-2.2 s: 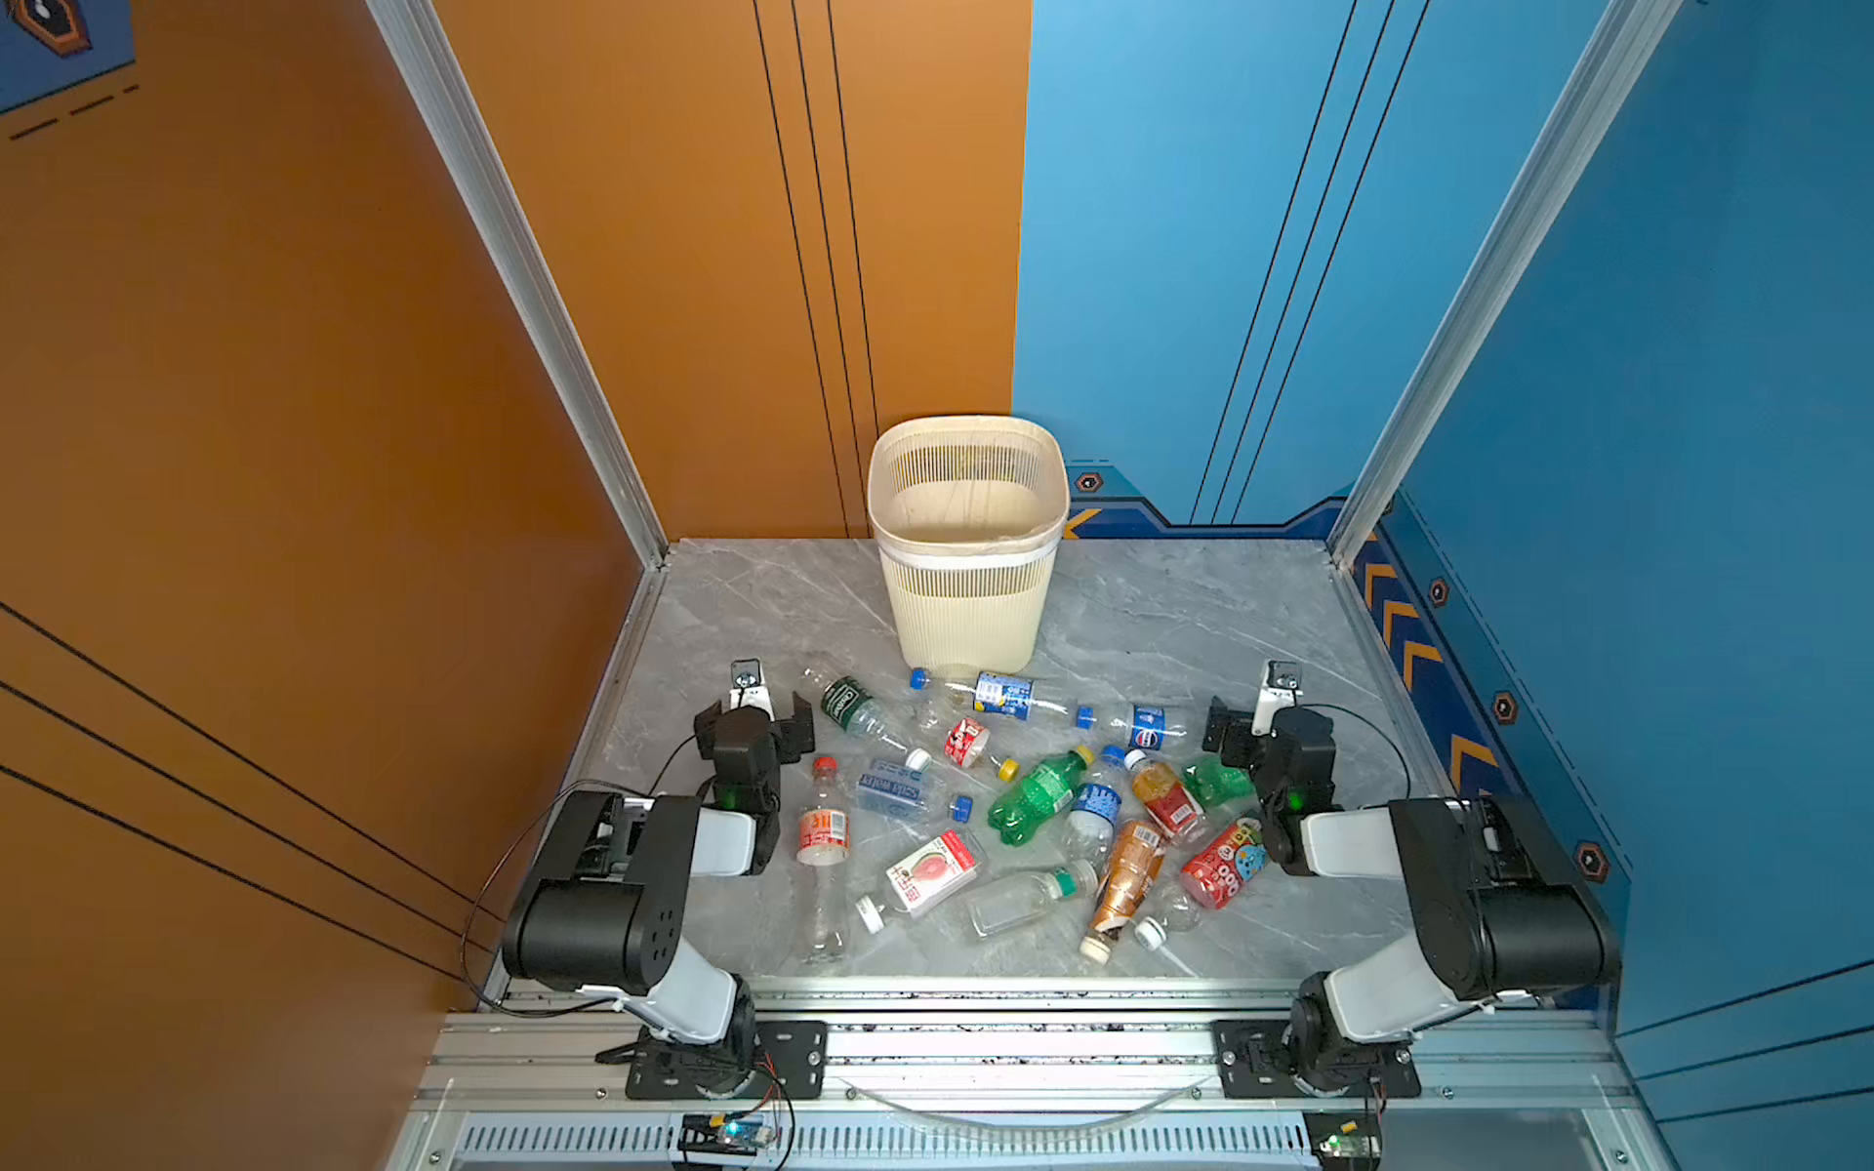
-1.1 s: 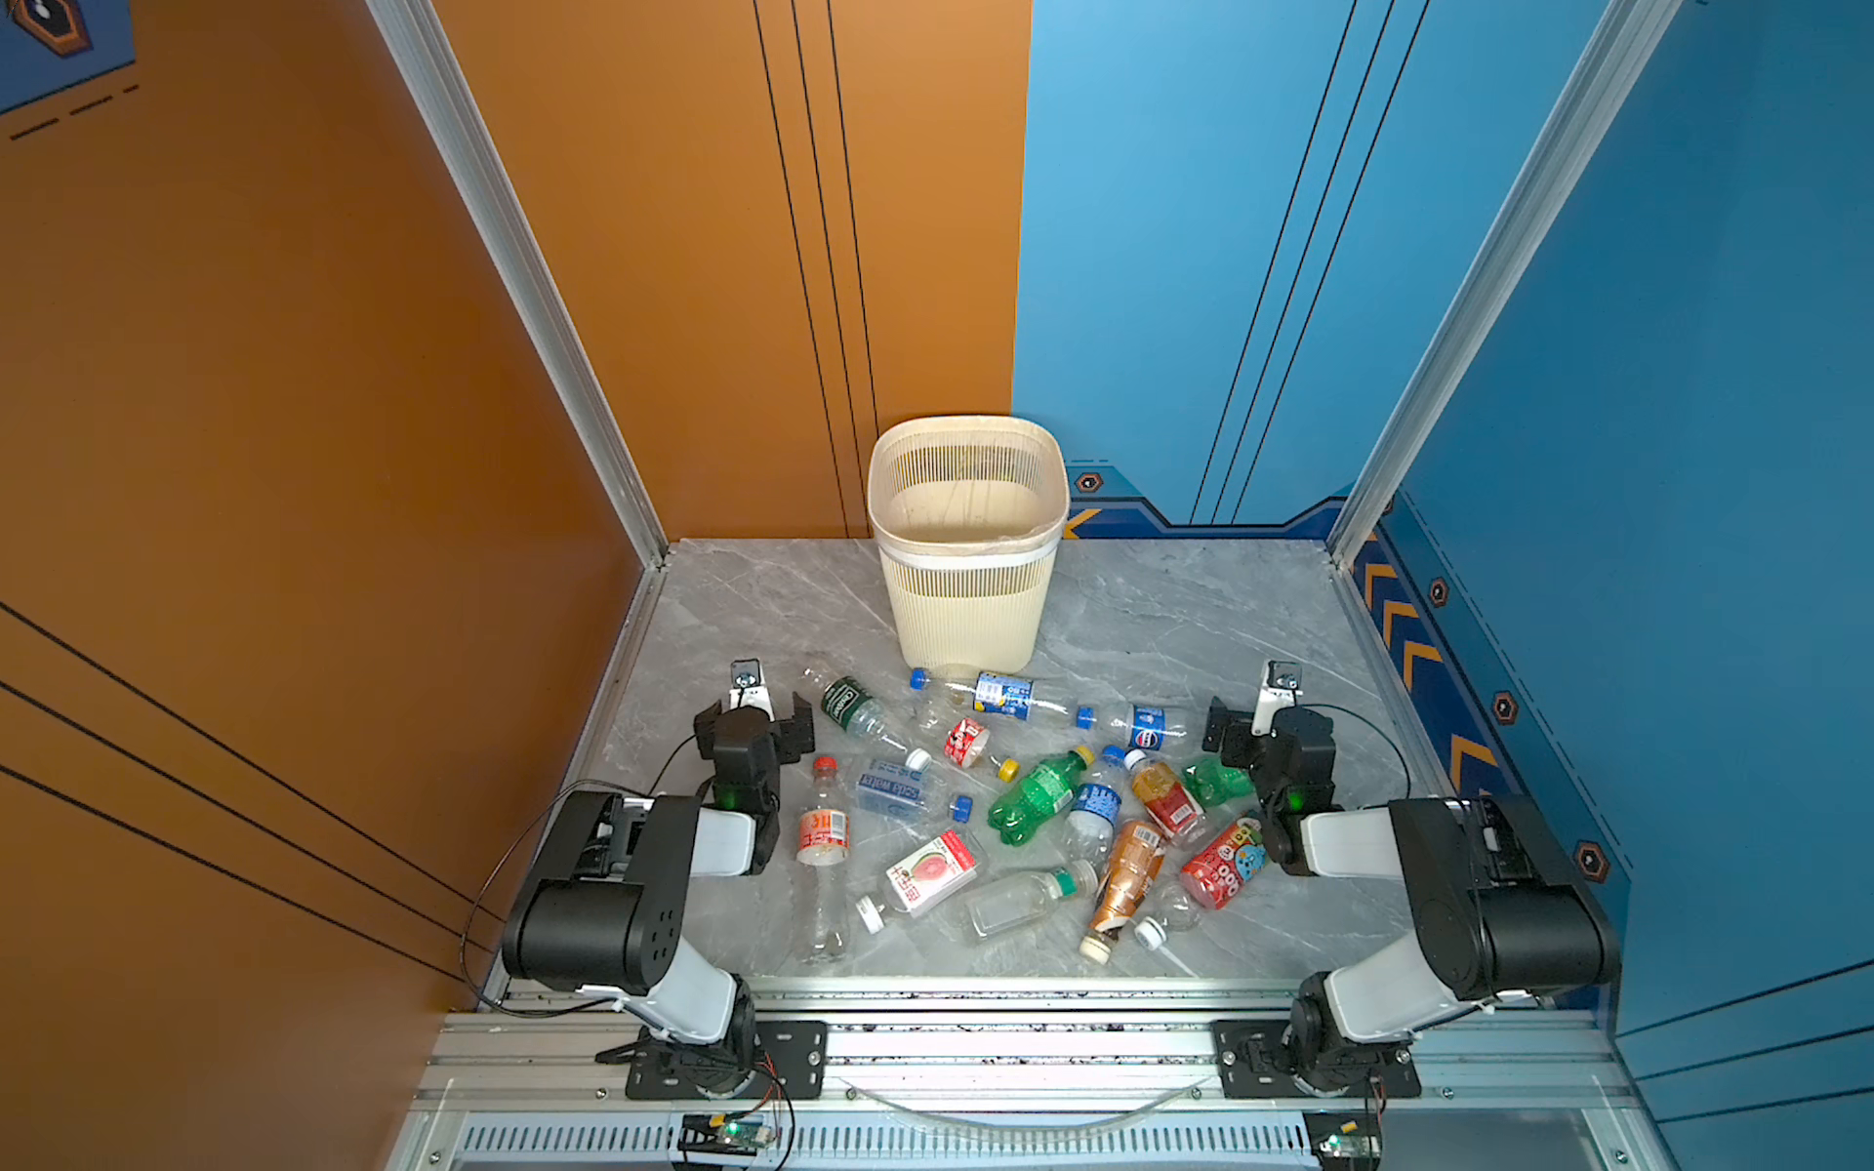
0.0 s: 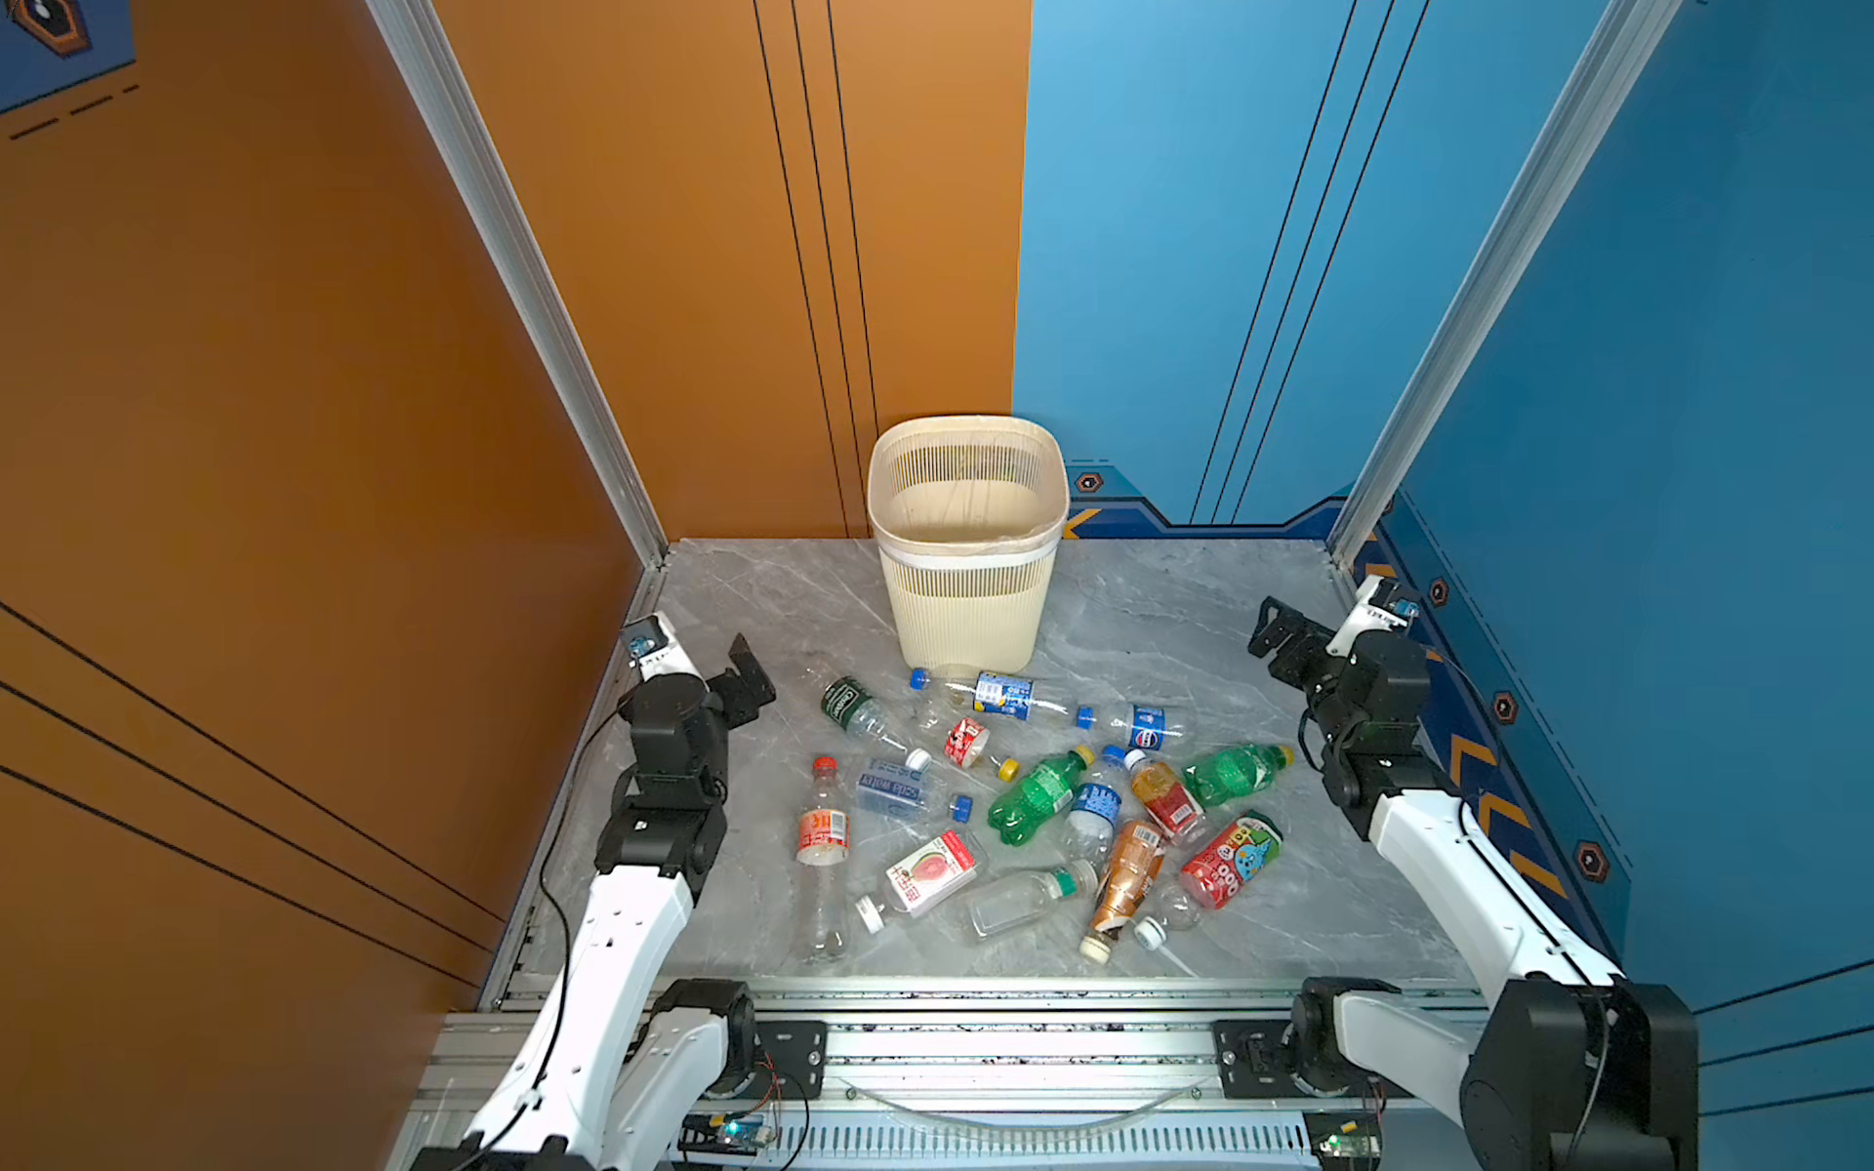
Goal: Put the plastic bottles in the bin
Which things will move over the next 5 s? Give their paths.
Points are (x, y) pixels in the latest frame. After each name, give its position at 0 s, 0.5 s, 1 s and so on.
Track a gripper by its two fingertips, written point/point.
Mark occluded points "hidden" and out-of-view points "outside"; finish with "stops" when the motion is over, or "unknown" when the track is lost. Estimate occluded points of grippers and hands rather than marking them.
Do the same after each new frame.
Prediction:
clear bottle with red cap: (823, 858) (823, 858) (823, 858) (823, 858) (811, 854) (786, 803) (789, 670) (854, 509) (946, 416) (970, 427) (966, 451)
robot's left gripper: (667, 671)/(744, 640) (757, 823)/(819, 795) (780, 876)/(845, 850) (789, 896)/(852, 872) (800, 891)/(840, 874) (784, 845)/(815, 826) (780, 722)/(807, 702) (877, 549)/(904, 532) (964, 440)/(990, 425) (982, 460)/(1008, 447) (961, 480)/(1018, 447)
robot's right gripper: (1265, 602)/(1331, 634) (1236, 646)/(1302, 679) (1231, 650)/(1295, 685) (1231, 650)/(1294, 686) (1231, 654)/(1294, 690) (1229, 657)/(1291, 695) (1230, 657)/(1291, 696) (1250, 659)/(1312, 700) (1257, 673)/(1318, 716) stops

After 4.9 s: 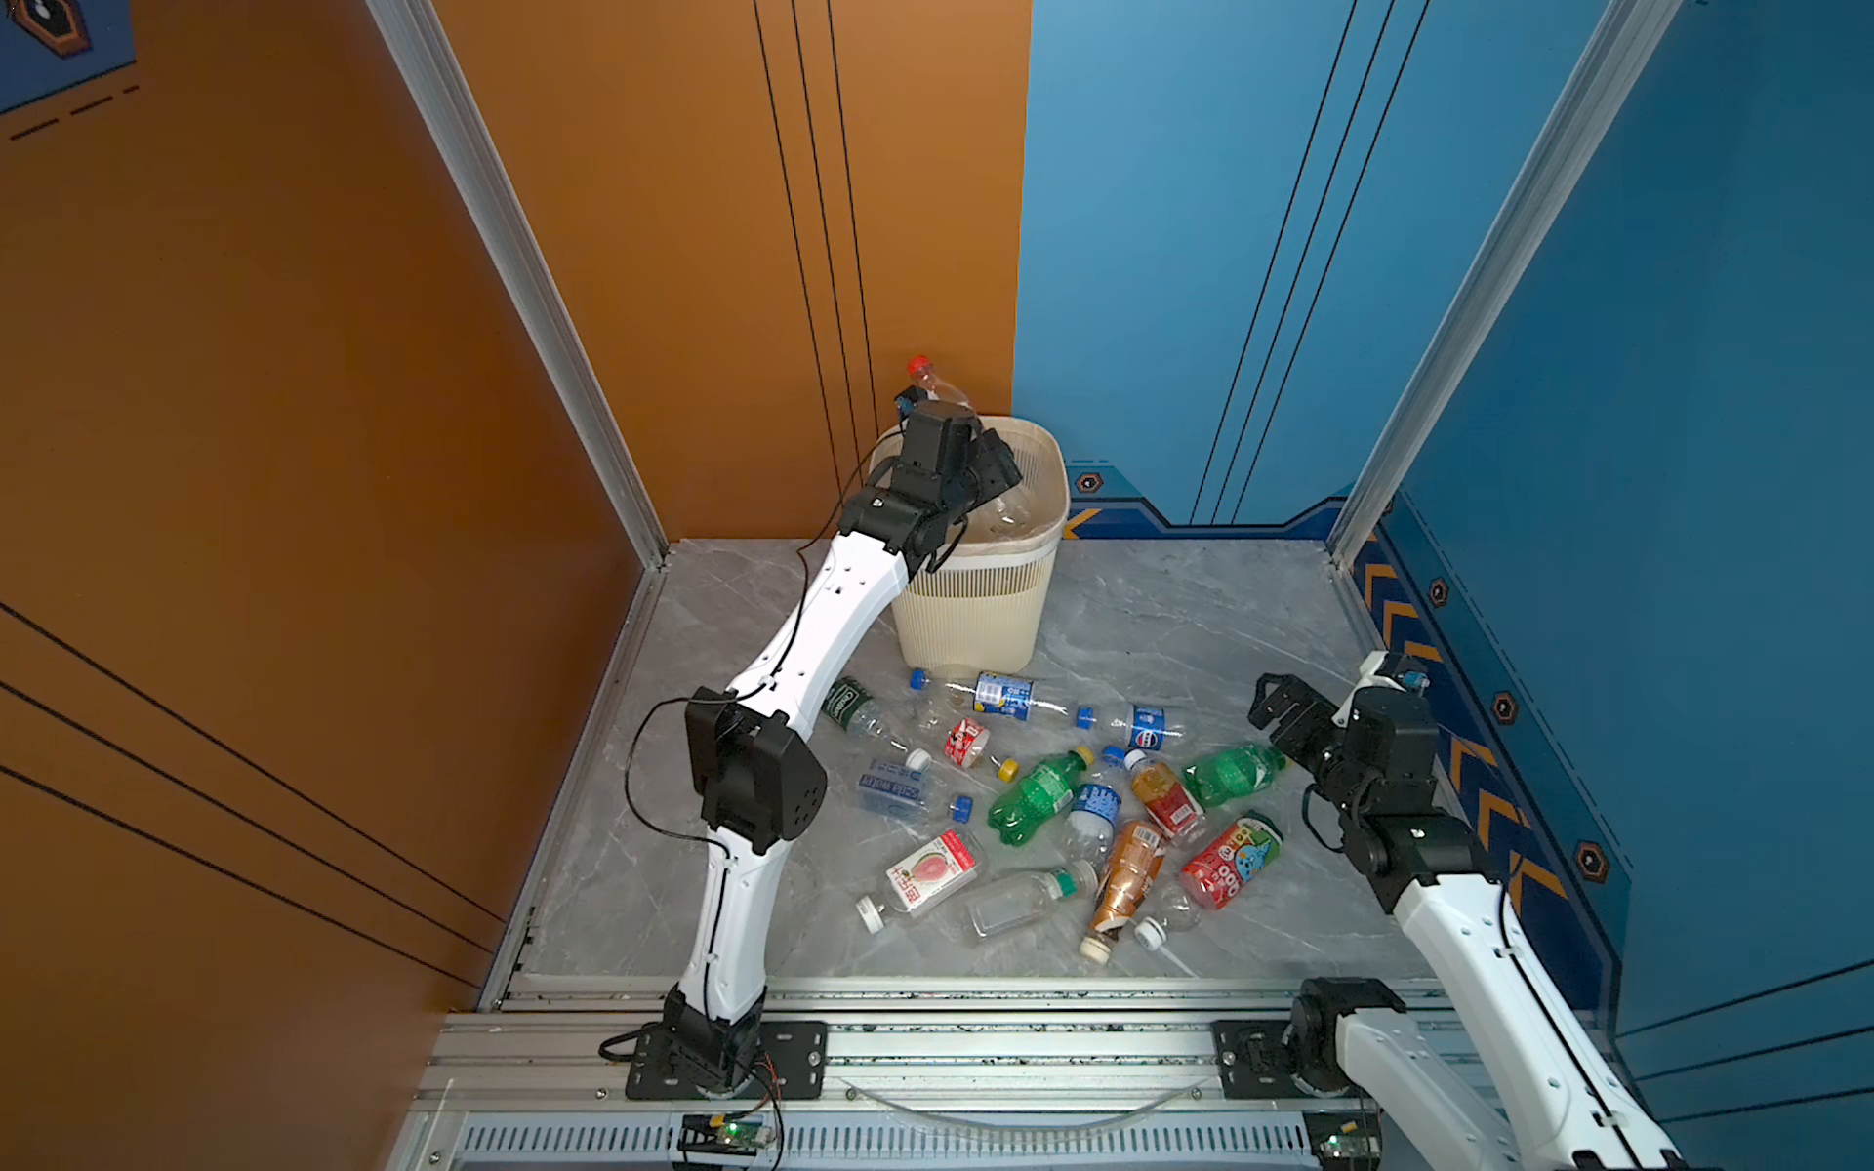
green bottle with yellow cap: (1233, 773) (1233, 773) (1233, 773) (1233, 773) (1233, 773) (1240, 778) (1239, 772) (1243, 772) (1249, 775) (1237, 714) (1203, 574)
robot's left gripper: (965, 477)/(1012, 449) (928, 458)/(997, 426) (801, 681)/(879, 669) (752, 716)/(828, 692) (740, 725)/(812, 694) (733, 732)/(804, 698) (732, 750)/(800, 712) (735, 758)/(800, 718) (731, 764)/(794, 721) (726, 768)/(788, 723) (731, 785)/(792, 739)
robot's right gripper: (1263, 679)/(1324, 724) (1262, 696)/(1322, 747) (1256, 743)/(1315, 801) (1224, 756)/(1281, 814) (1216, 756)/(1265, 808) (1217, 758)/(1256, 799) (1248, 713)/(1284, 751) (1233, 751)/(1290, 806) (1221, 756)/(1264, 799) (1225, 735)/(1256, 767) (1177, 570)/(1216, 592)

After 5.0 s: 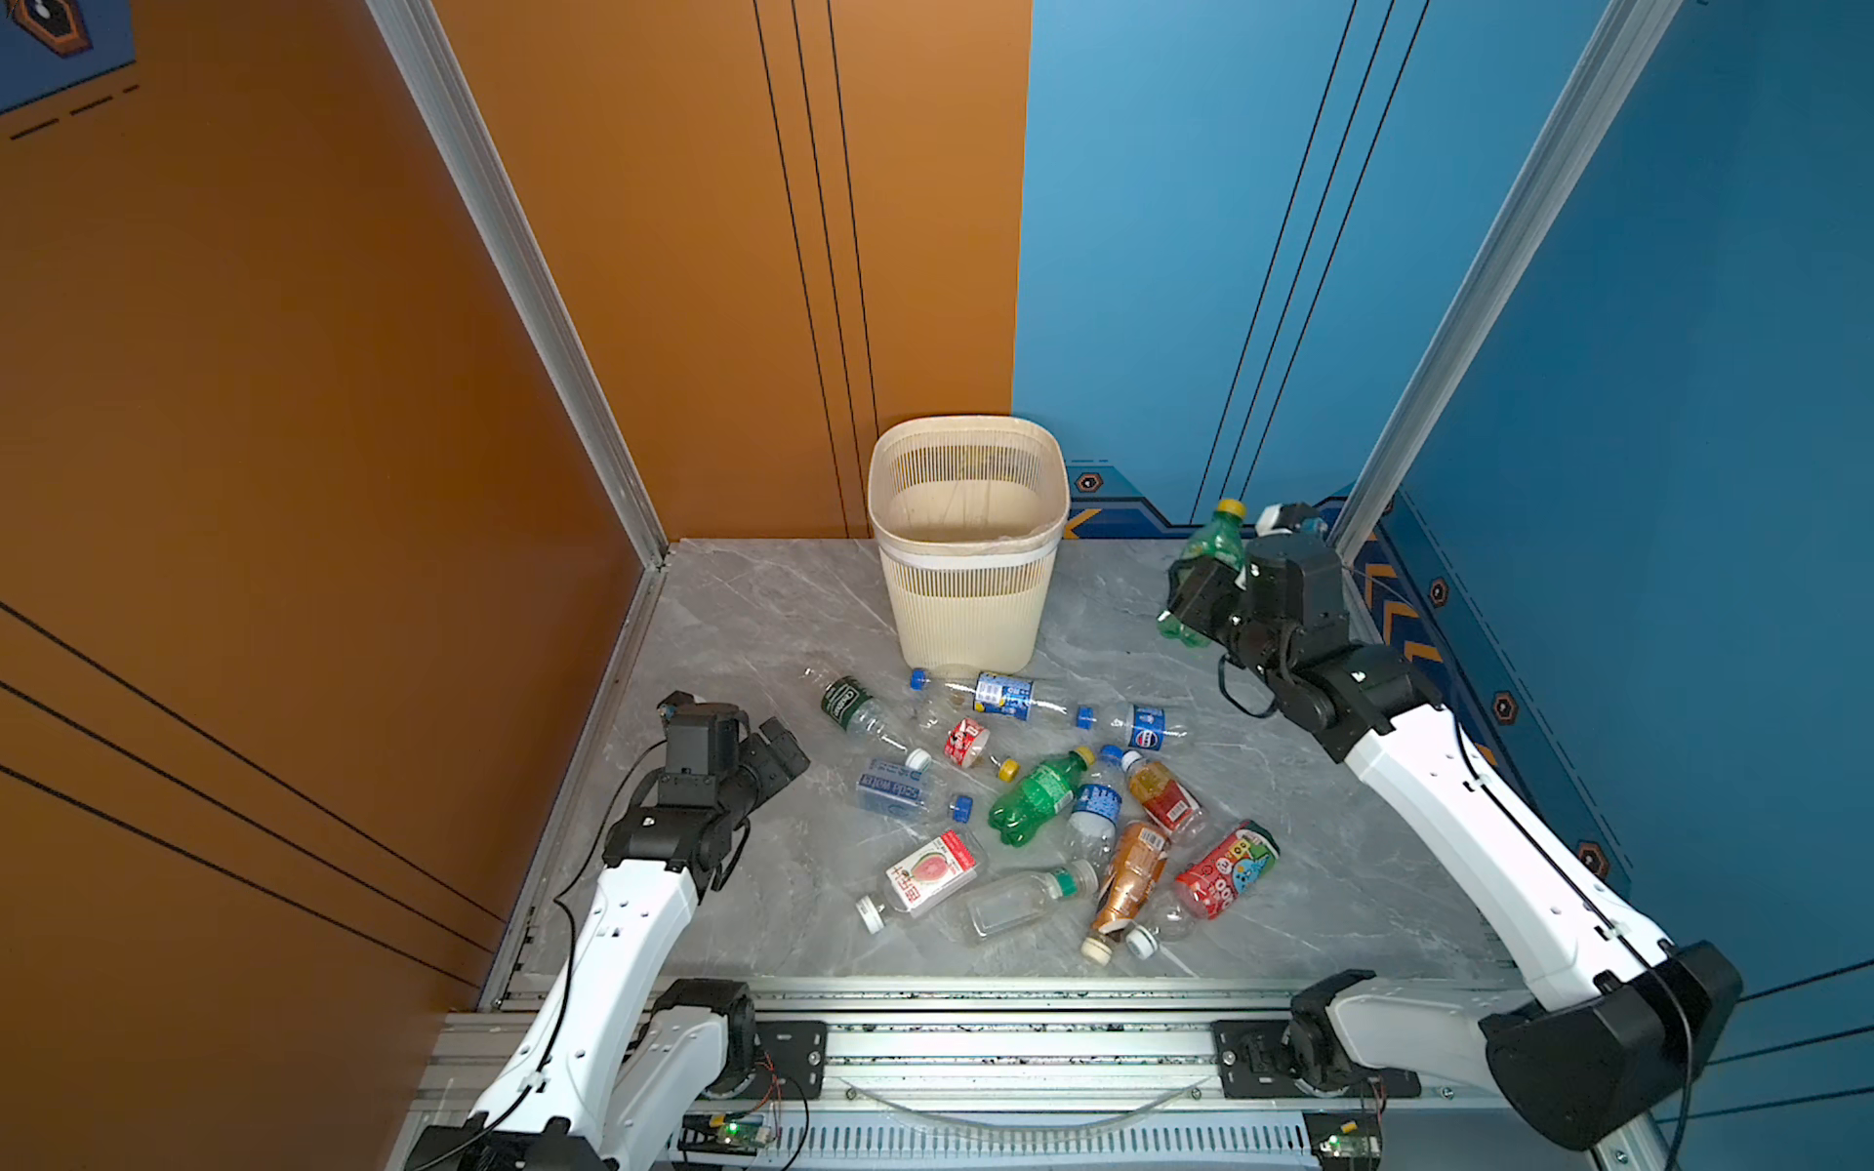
green bottle with yellow cap: (1203, 574) (1048, 468) (1015, 478) (998, 498) (973, 531) hidden hidden hidden hidden hidden hidden
clear bottle with dark green label: (861, 711) (861, 711) (859, 711) (855, 711) (855, 711) (855, 711) (855, 711) (855, 711) (855, 711) (852, 717) (817, 670)
robot's left gripper: (731, 785)/(792, 739) (730, 788)/(788, 740) (727, 789)/(786, 740) (726, 792)/(784, 743) (731, 794)/(788, 744) (746, 785)/(800, 736) (787, 752)/(841, 704) (816, 742)/(864, 696) (832, 735)/(869, 694) (842, 726)/(868, 695) (808, 672)/(830, 642)
robot's right gripper: (1177, 570)/(1216, 592) (1026, 474)/(1069, 483) (999, 458)/(1040, 464) (970, 465)/(1036, 471) (1047, 380)/(1128, 395) (1147, 635)/(1222, 656) (1167, 637)/(1241, 663) (1185, 636)/(1258, 666) (1196, 640)/(1268, 672) stops

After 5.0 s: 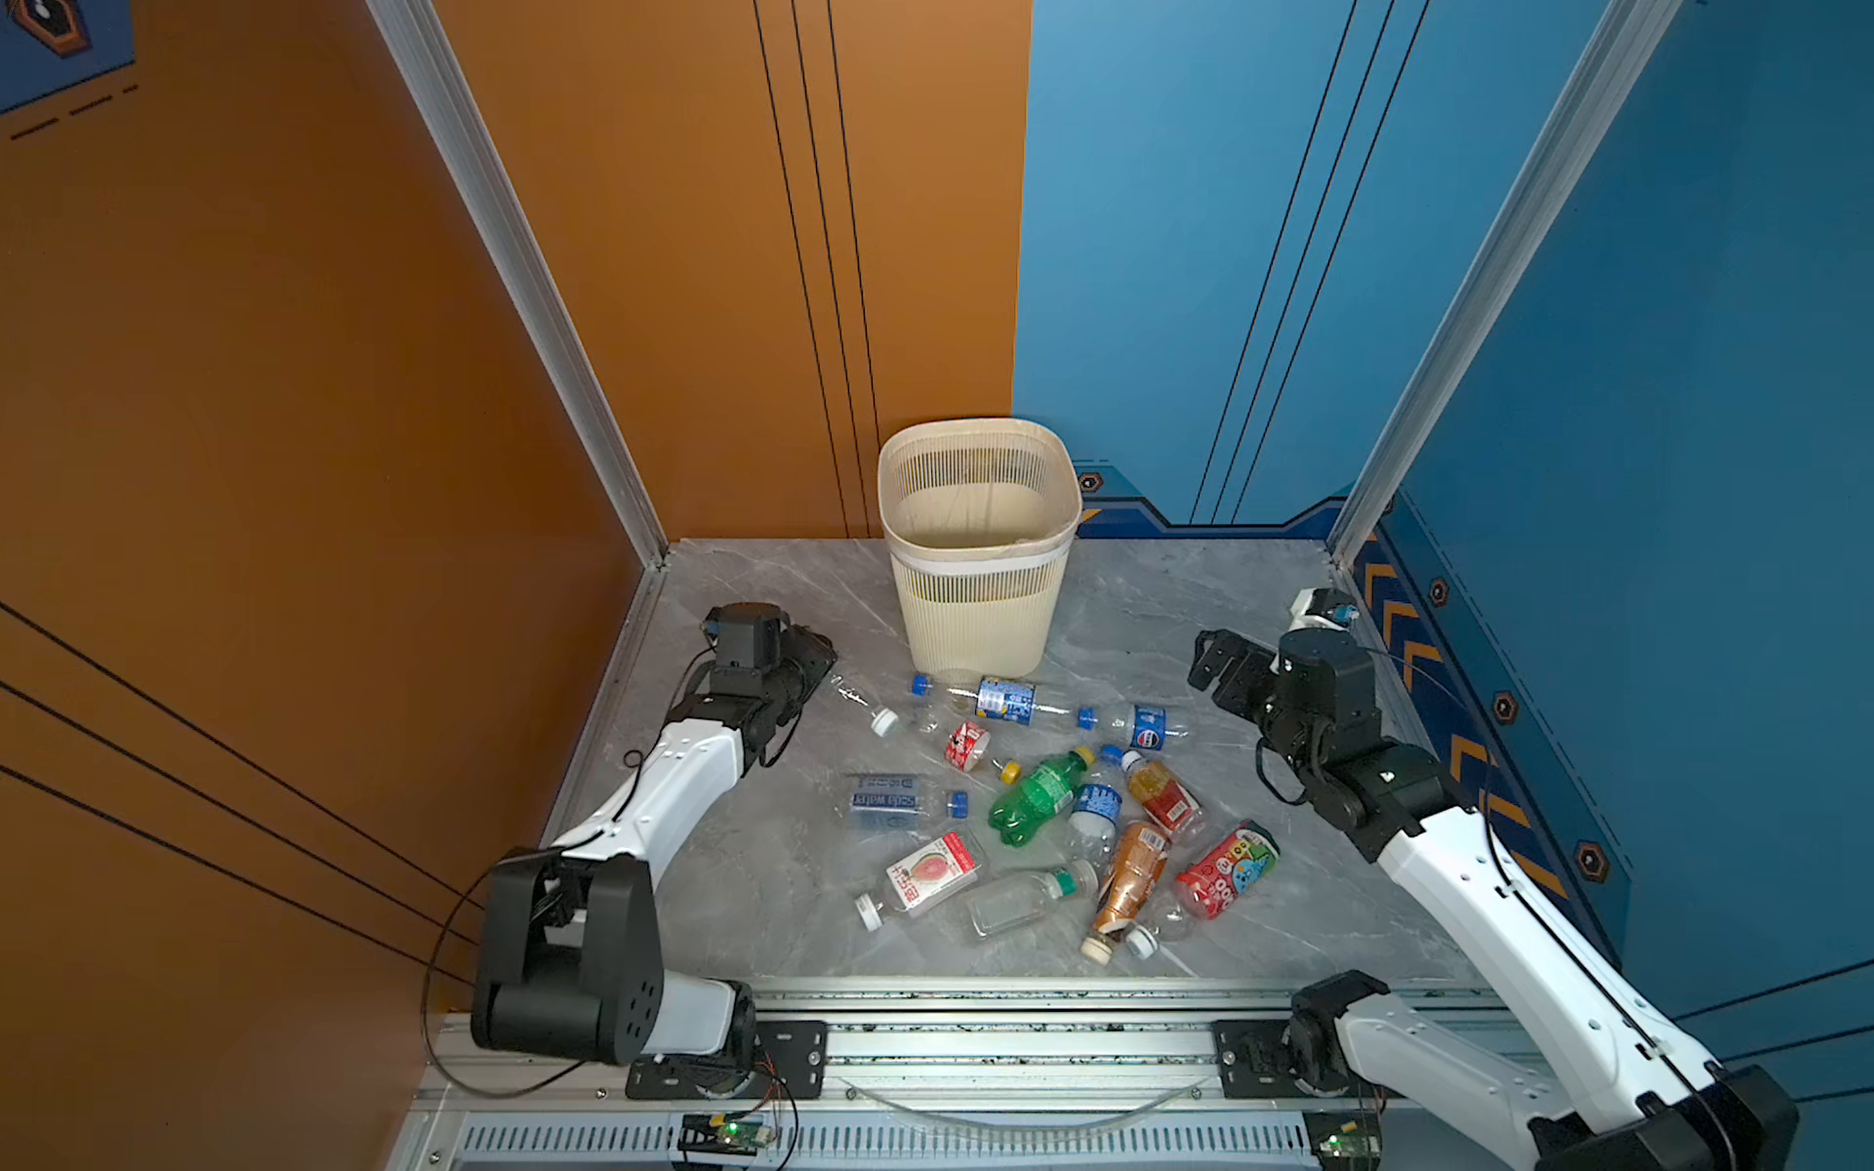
clear bottle with dark green label: (817, 670) (790, 605) (851, 470) (914, 426) hidden hidden hidden hidden hidden hidden hidden
robot's left gripper: (808, 672)/(830, 642) (769, 627)/(798, 605) (832, 450)/(868, 439) (912, 408)/(949, 406) (894, 436)/(967, 434) (827, 523)/(903, 512) (763, 695)/(830, 665) (756, 716)/(817, 680) (749, 724)/(809, 686) stops
robot's right gripper: (1202, 637)/(1273, 671) (1196, 636)/(1266, 671) (1206, 639)/(1275, 675) (1216, 640)/(1284, 677) (1222, 641)/(1290, 681) (1221, 671)/(1289, 713) (1216, 770)/(1279, 817) (1200, 861)/(1255, 905) (1188, 862)/(1240, 908) (1189, 855)/(1236, 899) (1191, 852)/(1225, 886)

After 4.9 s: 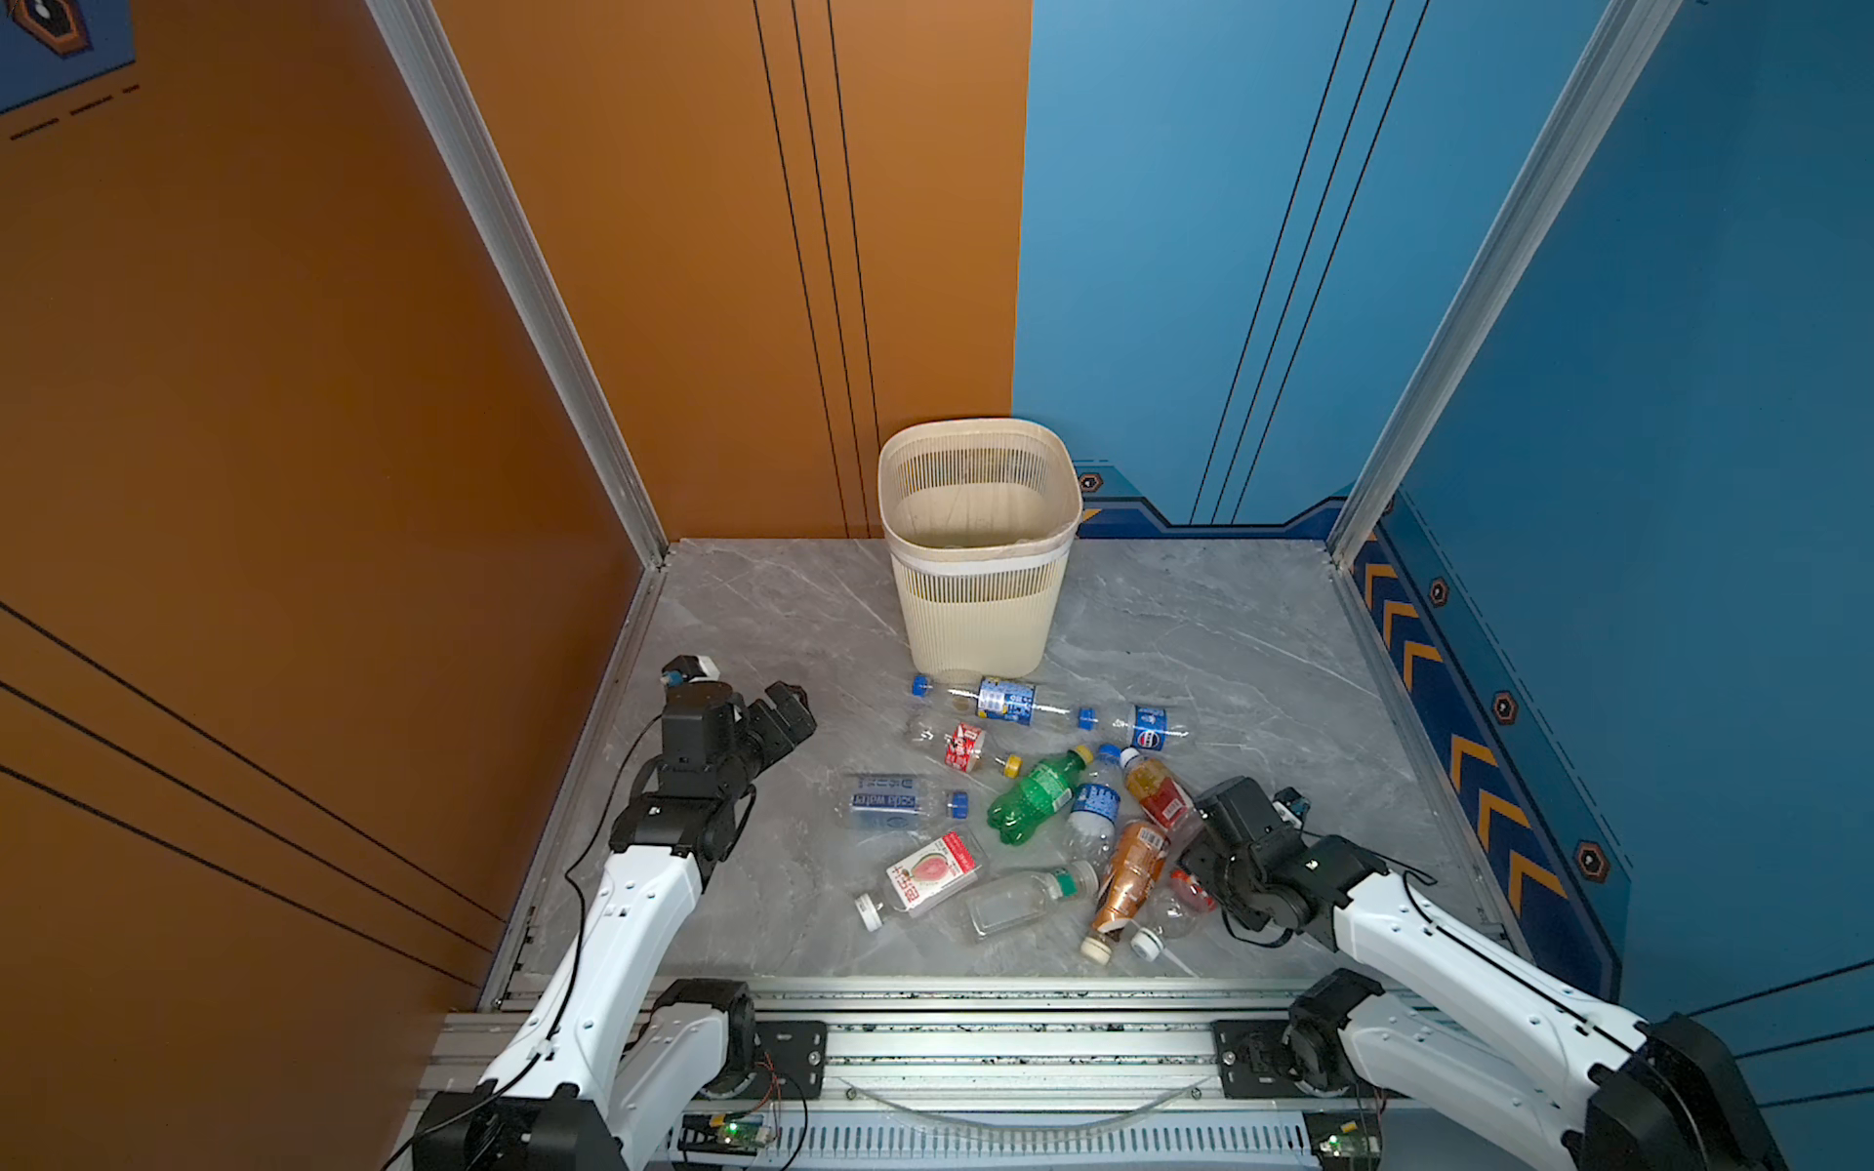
bottle with colourful red label: (1206, 881) (1256, 846) (1265, 732) (1103, 534) (1003, 465) (986, 459) (975, 444) (969, 456) (943, 512) hidden hidden
robot's left gripper: (744, 733)/(802, 692) (743, 739)/(799, 697) (745, 745)/(799, 702) (745, 759)/(798, 715) (744, 775)/(797, 730) (742, 780)/(796, 734) (742, 780)/(796, 734) (742, 783)/(796, 737) (743, 783)/(797, 736) (757, 780)/(811, 736) (808, 800)/(864, 760)
robot's right gripper: (1189, 853)/(1224, 887) (1240, 826)/(1272, 860) (1255, 701)/(1287, 731) (1063, 484)/(1096, 506) (985, 441)/(1014, 462) (973, 431)/(1001, 453) (962, 413)/(988, 437) (964, 408)/(990, 433) (960, 401)/(1013, 443) (1129, 527)/(1190, 561) (1164, 622)/(1230, 660)

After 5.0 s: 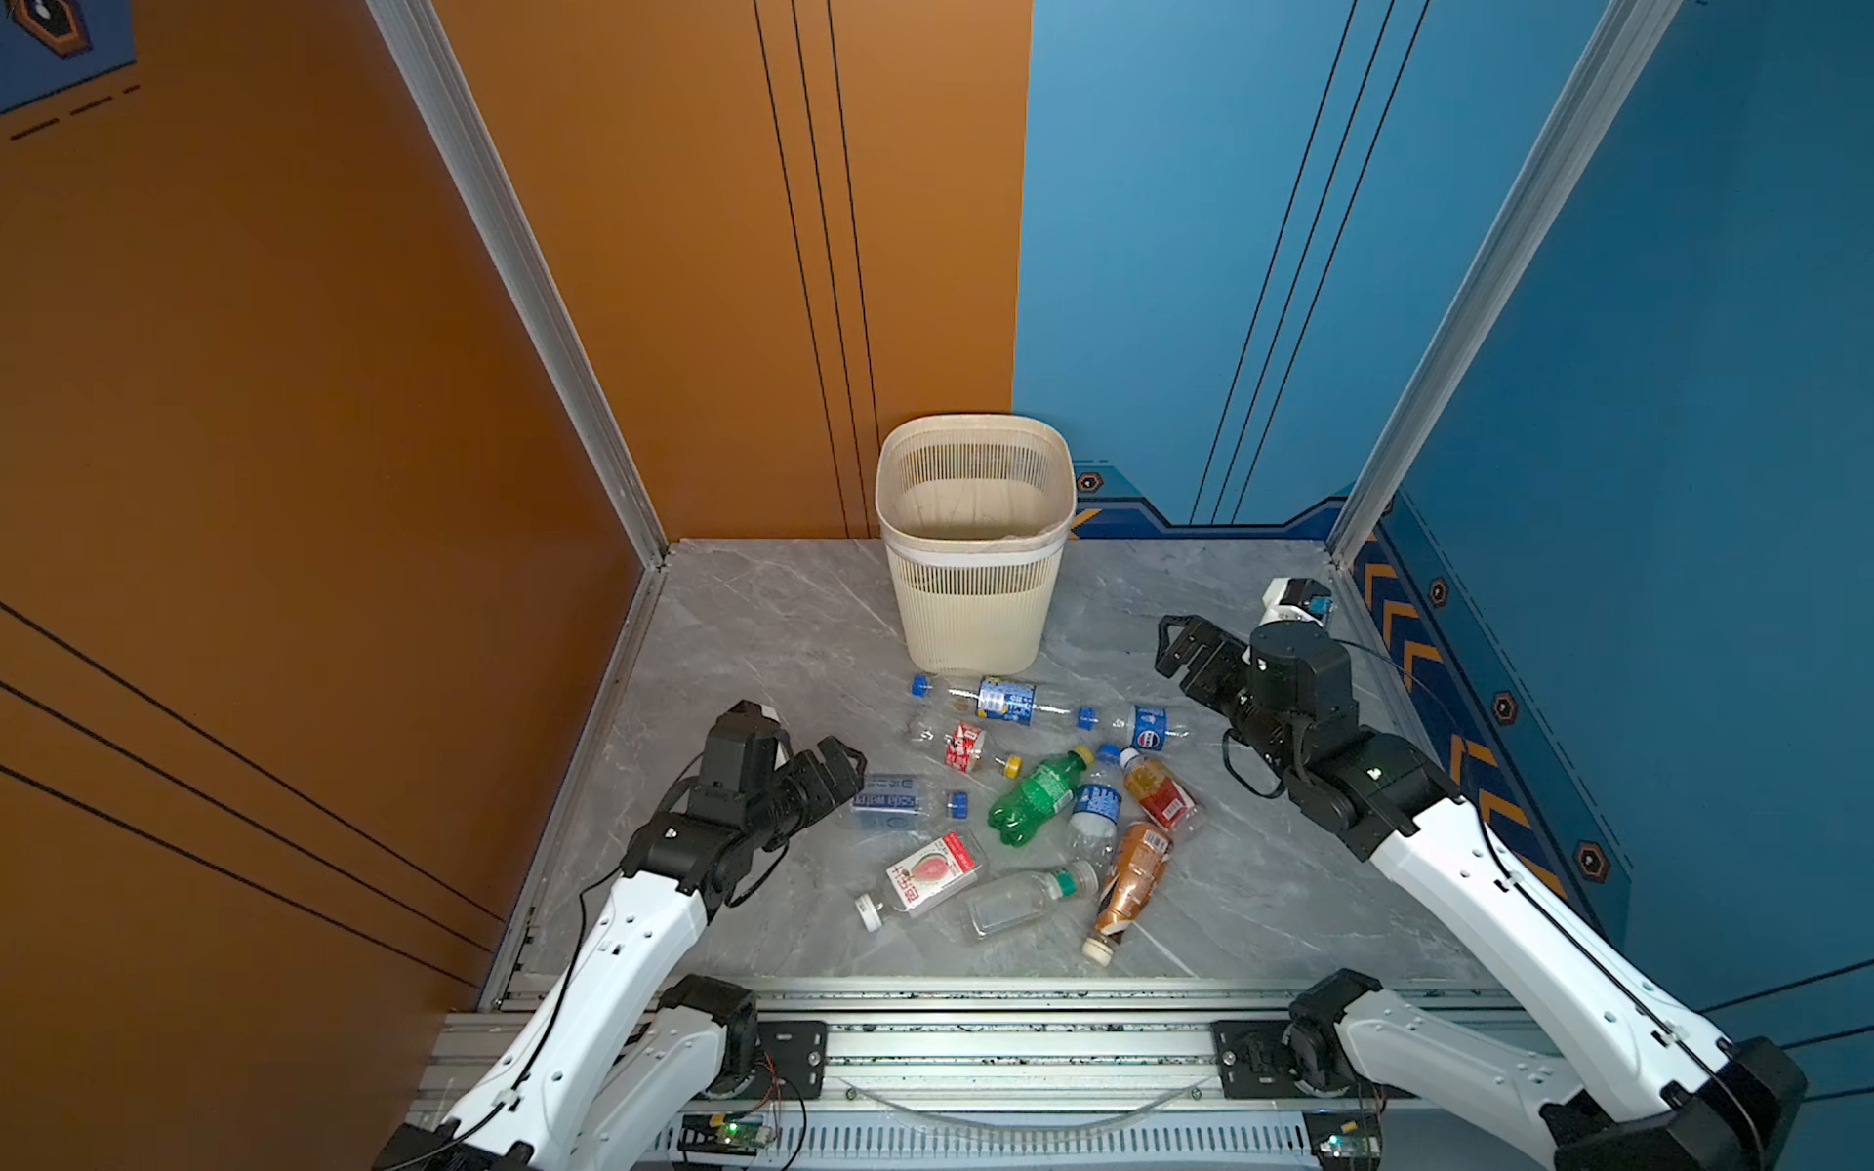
bottle with pink and white label: (919, 878) (919, 878) (919, 878) (922, 875) (926, 861) (931, 817) (906, 689) (917, 506) (972, 401) (981, 439) hidden
robot's left gripper: (808, 800)/(864, 760) (842, 845)/(910, 848) (873, 861)/(941, 890) (878, 861)/(945, 893) (891, 866)/(936, 890) (901, 825)/(948, 846) (878, 703)/(931, 714) (894, 518)/(948, 526) (947, 416)/(997, 424) (965, 449)/(1009, 457) (943, 440)/(1013, 450)
robot's right gripper: (1164, 622)/(1230, 660) (1174, 640)/(1237, 680) (1178, 641)/(1239, 683) (1190, 643)/(1250, 688) (1193, 645)/(1251, 692) stops

